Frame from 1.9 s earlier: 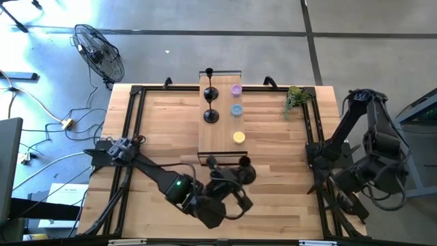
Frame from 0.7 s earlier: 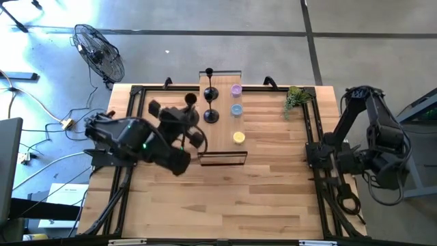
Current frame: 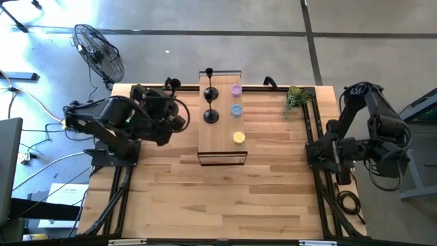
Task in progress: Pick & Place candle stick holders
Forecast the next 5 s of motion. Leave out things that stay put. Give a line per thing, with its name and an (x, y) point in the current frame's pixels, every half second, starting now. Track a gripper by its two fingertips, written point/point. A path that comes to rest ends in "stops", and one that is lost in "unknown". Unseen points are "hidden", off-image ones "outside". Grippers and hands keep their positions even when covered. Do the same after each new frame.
black candlestick holder: (173, 98) (184, 109) (194, 118) (201, 125) (207, 132) (211, 137) stops
robot's left gripper: (175, 95)/(176, 95) (193, 107)/(193, 108) (201, 119)/(201, 119) (204, 124)/(204, 124) (215, 128)/(215, 129) (216, 137)/(216, 138) (216, 138)/(216, 140) (217, 136)/(217, 138) (217, 137)/(217, 140) (217, 134)/(216, 143) (217, 135)/(215, 147)
robot's right gripper: (308, 164)/(305, 148) (306, 156)/(305, 139) (304, 151)/(303, 136) (299, 148)/(299, 133) (297, 143)/(298, 132) (297, 140)/(298, 133) (297, 140)/(297, 135) (297, 139)/(298, 135) (297, 138)/(297, 136) (297, 139)/(297, 138) (297, 141)/(297, 140)

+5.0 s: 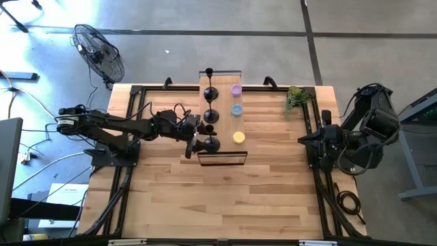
robot's left gripper: (217, 135)/(215, 147) (217, 134)/(216, 144) (222, 124)/(219, 138) (223, 106)/(219, 122) (221, 101)/(215, 118) (221, 101)/(216, 117) (213, 101)/(212, 104) (145, 93)/(145, 93) (124, 98)/(124, 98) (141, 117)/(141, 117) (142, 122)/(142, 122)
robot's right gripper: (297, 141)/(297, 140) (297, 142)/(297, 141) (297, 142)/(297, 140) (297, 142)/(297, 140) (297, 136)/(297, 135) (297, 139)/(297, 137) (299, 138)/(299, 138) (340, 89)/(340, 89) (327, 115)/(327, 115) (312, 135)/(312, 135) (295, 148)/(295, 148)

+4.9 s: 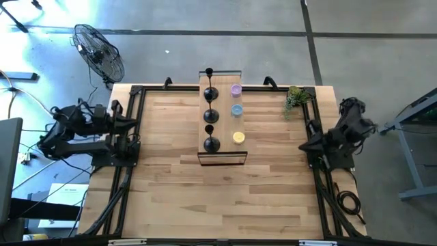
robot's left gripper: (141, 122)/(141, 122) (141, 121)/(141, 121) (140, 120)/(140, 120) (142, 123)/(142, 123) (148, 130)/(148, 130) (162, 138)/(162, 138) (172, 145)/(172, 145) (173, 143)/(173, 143) stops
robot's right gripper: (299, 148)/(299, 148) (291, 147)/(291, 147) (281, 148)/(281, 148) (276, 142)/(276, 142) (276, 134)/(276, 134) stops

